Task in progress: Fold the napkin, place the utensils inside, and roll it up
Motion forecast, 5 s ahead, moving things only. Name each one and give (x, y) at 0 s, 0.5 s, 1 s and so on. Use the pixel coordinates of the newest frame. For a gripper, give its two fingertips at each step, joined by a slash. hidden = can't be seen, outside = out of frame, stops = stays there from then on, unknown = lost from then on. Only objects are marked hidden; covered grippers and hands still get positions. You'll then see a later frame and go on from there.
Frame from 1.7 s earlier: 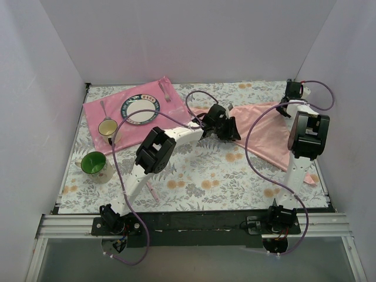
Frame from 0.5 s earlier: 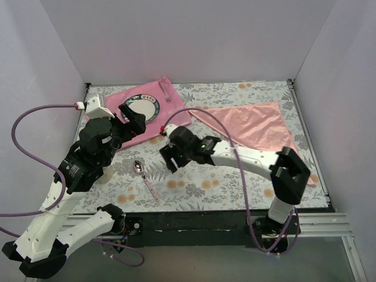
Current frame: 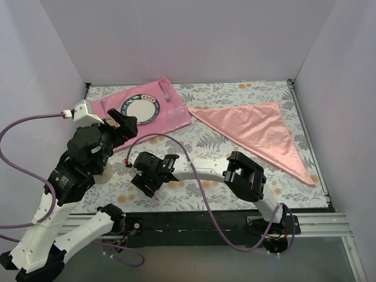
metal spoon with pink handle: (146, 181) (166, 161) (192, 141) (241, 127) (247, 137) (246, 138) (246, 141) stops
robot's left gripper: (115, 126)/(135, 116) (114, 121)/(135, 112) (116, 121)/(138, 113) (129, 123)/(151, 117) (142, 124)/(163, 119) (144, 124)/(165, 119) (145, 124)/(166, 119) (147, 124)/(168, 120) stops
robot's right gripper: (147, 194)/(155, 183) (150, 182)/(150, 182) (204, 130)/(204, 130) (244, 131)/(244, 131) (250, 139)/(250, 139) (249, 141)/(249, 141) (249, 144)/(249, 144) (249, 145)/(249, 145) stops

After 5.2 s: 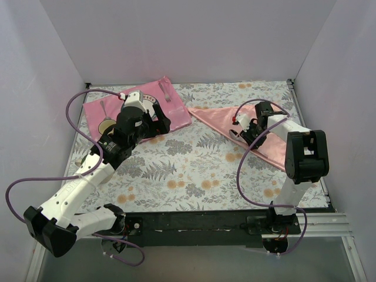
salmon-pink satin napkin: (260, 132) (260, 132) (260, 132) (260, 132) (260, 132) (261, 132) (264, 133) (267, 134) stops
robot's left gripper: (149, 124)/(170, 120) (175, 124)/(190, 118) (187, 118)/(194, 114) (188, 116)/(193, 111) (190, 114)/(194, 110) (193, 111)/(194, 110) (219, 117)/(221, 117) (233, 120)/(235, 120) (249, 124)/(250, 124) (254, 132)/(256, 133) (260, 138)/(261, 139)
robot's right gripper: (251, 149)/(253, 145) (243, 129)/(259, 118) (236, 135)/(254, 133) (238, 128)/(256, 126) (238, 128)/(256, 126) (237, 128)/(254, 126) (239, 127)/(257, 127) (251, 124)/(271, 128) (259, 125)/(279, 130) (262, 124)/(283, 130) (262, 125)/(283, 130)

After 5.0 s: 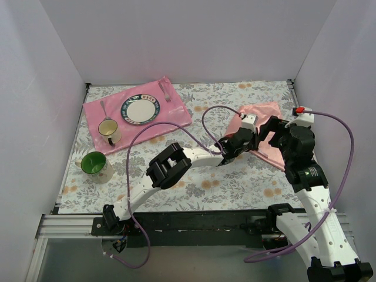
robot's left gripper: (260, 138)/(261, 139) (261, 142)/(263, 142) (258, 149)/(261, 150) (255, 147)/(269, 151) (229, 125)/(235, 126) (242, 132)/(245, 132) (238, 136)/(242, 136) (228, 118)/(235, 119) (213, 133)/(222, 134) (213, 135)/(222, 136) (215, 139)/(224, 140)
robot's right gripper: (262, 125)/(283, 130) (262, 127)/(283, 132) (262, 128)/(283, 133) (261, 129)/(281, 135) (265, 123)/(284, 129) (261, 145)/(266, 146) (265, 152)/(269, 154) (274, 141)/(292, 152) (301, 175)/(309, 192) (310, 175)/(314, 186) (307, 176)/(307, 176)

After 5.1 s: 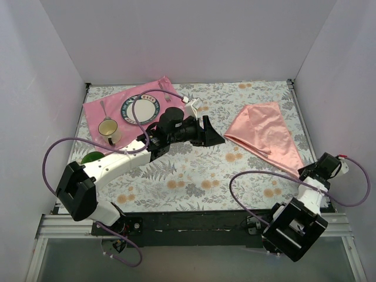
salmon-pink satin napkin: (269, 135) (260, 131) (257, 130) stops
robot's left gripper: (216, 139)/(225, 140) (213, 138)/(222, 137) (210, 136)/(218, 135) (209, 137)/(218, 135) (209, 138)/(217, 135) (209, 138)/(219, 135) (225, 127)/(230, 126) (232, 134)/(237, 133) (232, 129)/(238, 128) (223, 121)/(232, 118) (189, 126)/(198, 120)
robot's right gripper: (305, 172)/(305, 172) (273, 132)/(273, 132) (251, 125)/(251, 125) (240, 125)/(240, 125) (234, 129)/(234, 129) (226, 130)/(235, 128) (276, 126)/(283, 130) (274, 129)/(278, 130) (273, 126)/(279, 128) (255, 119)/(270, 118) (235, 149)/(246, 139)

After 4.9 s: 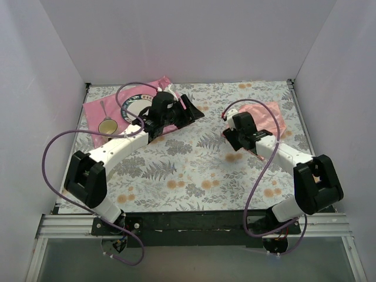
salmon-pink satin napkin: (256, 129) (256, 129) (256, 129) (256, 129) (254, 129) (247, 134) (240, 138) (237, 139) stops
robot's left gripper: (194, 121)/(204, 115) (185, 131)/(194, 125) (187, 131)/(195, 124) (187, 132)/(196, 125) (186, 134)/(195, 127) (182, 143)/(192, 135) (187, 150)/(195, 142) (202, 154)/(210, 145) (209, 150)/(214, 143) (208, 147)/(210, 145) (209, 148)/(210, 147)
robot's right gripper: (237, 143)/(249, 134) (239, 153)/(247, 143) (241, 148)/(247, 140) (244, 146)/(246, 143) (243, 146)/(244, 146) (232, 150)/(232, 150) (220, 154)/(220, 154) (218, 154)/(218, 154) (219, 154)/(219, 154) (218, 159)/(224, 153) (216, 160)/(225, 150)

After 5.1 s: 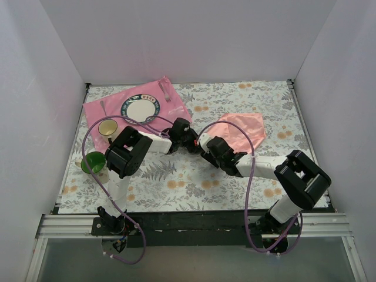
salmon-pink satin napkin: (236, 138) (235, 136) (233, 135) (230, 135) (228, 135) (228, 136) stops
robot's left gripper: (209, 148)/(210, 147) (209, 147)/(210, 146) (200, 146)/(207, 139) (190, 142)/(197, 136) (195, 154)/(205, 147) (198, 145)/(208, 136) (196, 139)/(203, 131) (196, 139)/(204, 132) (191, 144)/(202, 135) (194, 142)/(201, 137) (194, 144)/(201, 138)
robot's right gripper: (216, 156)/(223, 148) (220, 150)/(223, 147) (218, 147)/(218, 147) (212, 145)/(212, 145) (211, 145)/(211, 145) (211, 145)/(211, 145) (210, 148)/(212, 147) (209, 158)/(217, 151) (212, 154)/(220, 147) (210, 153)/(218, 147) (213, 151)/(220, 146)

